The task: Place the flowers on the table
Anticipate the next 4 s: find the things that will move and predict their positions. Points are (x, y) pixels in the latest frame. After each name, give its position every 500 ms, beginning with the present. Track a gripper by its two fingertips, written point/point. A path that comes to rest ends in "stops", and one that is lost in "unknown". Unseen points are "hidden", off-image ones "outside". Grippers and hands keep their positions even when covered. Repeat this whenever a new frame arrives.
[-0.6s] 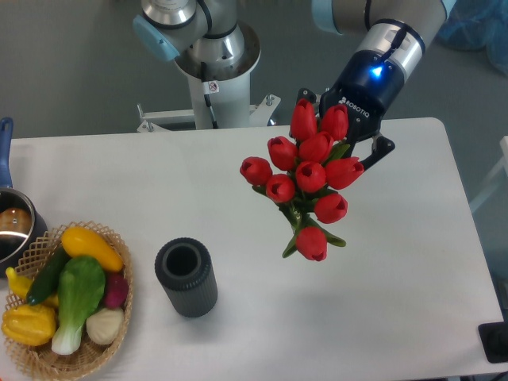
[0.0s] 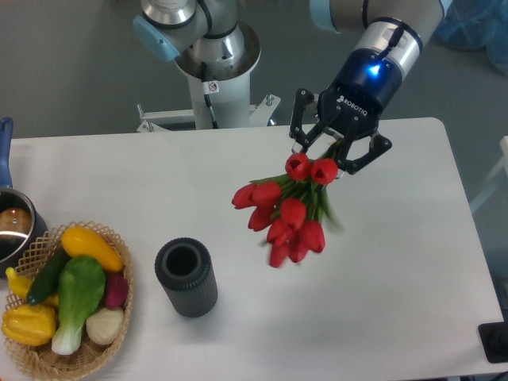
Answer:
red tulip bouquet: (295, 202) (307, 229) (312, 254) (291, 273) (282, 287) (283, 291) stops
gripper: (320, 188)/(289, 169) (312, 210)/(298, 202) (313, 242)/(299, 236) (297, 268)/(284, 260) (288, 275)/(274, 265) (289, 280)/(273, 269) (302, 283)/(274, 263) (344, 269)/(299, 245) (422, 234)/(370, 218)

